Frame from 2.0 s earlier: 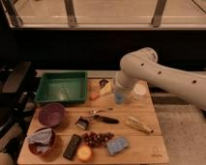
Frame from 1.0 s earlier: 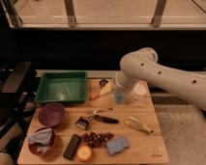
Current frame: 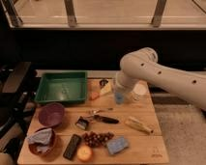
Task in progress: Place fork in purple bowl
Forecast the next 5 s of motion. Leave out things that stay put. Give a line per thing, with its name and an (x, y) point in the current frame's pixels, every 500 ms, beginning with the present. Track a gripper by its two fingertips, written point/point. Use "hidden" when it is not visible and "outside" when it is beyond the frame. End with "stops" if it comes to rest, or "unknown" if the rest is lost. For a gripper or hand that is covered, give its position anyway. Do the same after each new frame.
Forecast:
robot's right gripper: (105, 95)/(128, 96) (103, 96)/(124, 92) (101, 98)/(119, 89) (101, 98)/(119, 89) (99, 103)/(114, 91) (101, 107)/(114, 93) (102, 107)/(114, 94) (100, 110)/(111, 95) (96, 113)/(107, 98) (96, 114)/(106, 100) (98, 114)/(108, 102)

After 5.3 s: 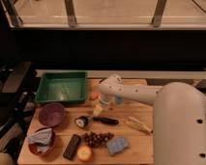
metal fork: (100, 111) (101, 109) (103, 108) (98, 100) (92, 95) (93, 96) (80, 96) (67, 99) (59, 100) (52, 103) (53, 108)
robot's right gripper: (99, 113)/(106, 103) (103, 108)/(104, 107) (103, 107)/(104, 106) (101, 99)/(102, 98) (94, 94)/(94, 93) (94, 94)/(95, 94) (84, 96)/(85, 95) (65, 100)/(66, 99) (64, 100)/(65, 99) (54, 105)/(55, 101) (53, 113)/(57, 101)

